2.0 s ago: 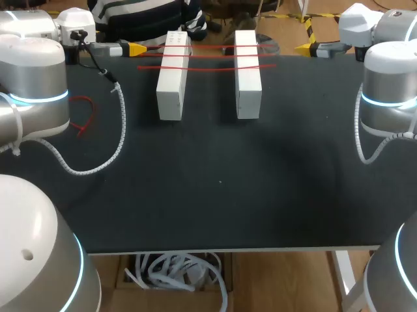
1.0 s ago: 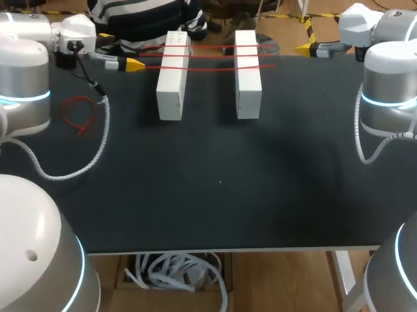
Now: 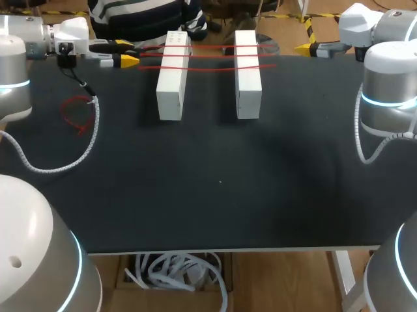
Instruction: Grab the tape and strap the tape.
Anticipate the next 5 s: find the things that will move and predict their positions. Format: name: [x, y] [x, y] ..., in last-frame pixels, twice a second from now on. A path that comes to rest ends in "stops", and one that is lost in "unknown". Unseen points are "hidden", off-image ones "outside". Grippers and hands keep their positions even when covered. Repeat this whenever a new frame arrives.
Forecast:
robot's left gripper: [132, 53] [135, 55] [135, 59] [137, 64] [135, 68] [136, 66] stops

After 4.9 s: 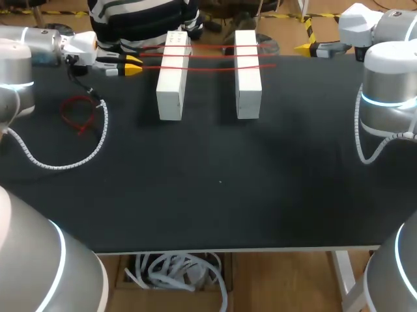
red zip tie: [207, 69] [207, 69] [208, 69] [209, 69] [215, 67] [230, 62] [247, 47] [259, 35] [259, 33] [272, 25] [279, 28]
robot's left gripper: [138, 66] [138, 66] [139, 66] [139, 66] [145, 57] [168, 43] [186, 27] [195, 20] [195, 17] [209, 16] [216, 16]

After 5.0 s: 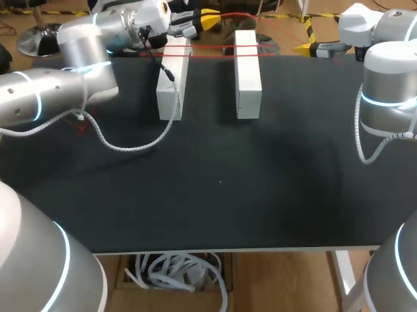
robot's right gripper: [316, 35] [316, 35] [316, 35] [317, 34] [318, 37] [320, 39] [313, 37] [321, 34] [328, 31] [324, 30] [324, 28]

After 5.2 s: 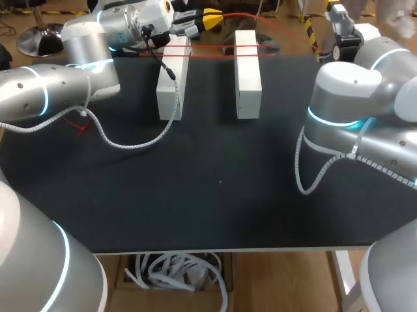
robot's right gripper: [322, 28] [325, 33] [328, 35] [334, 36] [339, 35] stops

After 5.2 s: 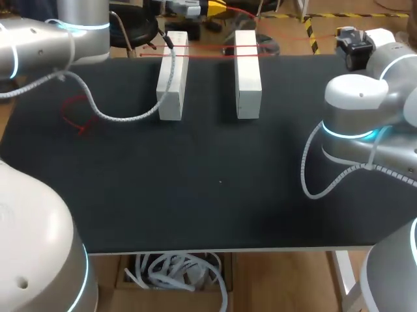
red zip tie: [287, 31] [291, 41] [294, 47] [297, 50] [299, 51] [303, 49] [305, 47] [309, 46] [315, 44] [317, 42] [318, 40]
robot's left gripper: [221, 6] [228, 17] [242, 22] [252, 18] [253, 21] [268, 19] [274, 16] stops
robot's right gripper: [338, 35] [338, 35] [338, 35] [338, 35] [338, 35] [338, 35] [338, 35] [339, 32] [346, 32] [350, 26] [346, 24]

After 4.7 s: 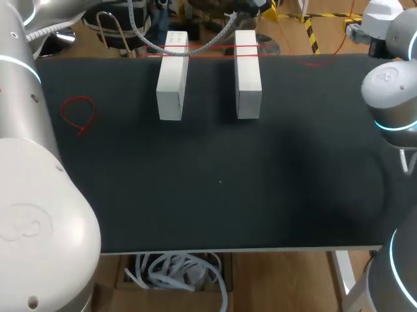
red zip tie: [317, 41] [319, 39] [321, 37] [321, 37] [320, 35] [314, 35] [311, 35] [307, 36] [302, 37] [296, 37] [293, 37]
robot's right gripper: [348, 24] [348, 22] [353, 20] [353, 21] [359, 16] [341, 14] [340, 9] [333, 13] [330, 10] [321, 16] [315, 14]

